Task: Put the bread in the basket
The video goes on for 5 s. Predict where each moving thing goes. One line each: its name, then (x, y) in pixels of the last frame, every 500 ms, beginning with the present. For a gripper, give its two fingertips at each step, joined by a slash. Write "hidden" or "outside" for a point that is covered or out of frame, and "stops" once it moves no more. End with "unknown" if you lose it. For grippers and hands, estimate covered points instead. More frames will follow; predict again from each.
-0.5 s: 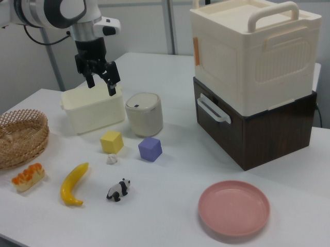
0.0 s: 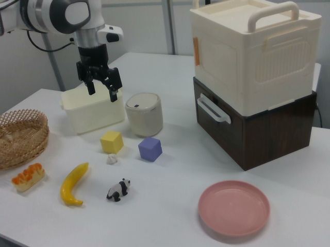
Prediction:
gripper: (114, 101)/(94, 95) (112, 100)/(92, 94) (117, 98)/(97, 92) (124, 104)/(104, 98) (125, 105)/(104, 99) (124, 110)/(103, 105) (119, 116)/(99, 111) (79, 120)/(57, 117) (56, 148)/(37, 142) (45, 165)/(27, 157) (38, 175)/(21, 167)

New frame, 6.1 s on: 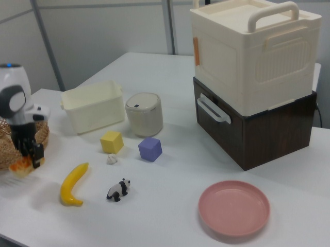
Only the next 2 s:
orange-topped bread: (26, 165) (16, 128) (15, 121) (20, 132) (24, 141)
gripper: (37, 168)/(27, 163) (30, 124)/(21, 117) (15, 134)/(7, 127) (34, 122)/(23, 114) (84, 103)/(66, 99)

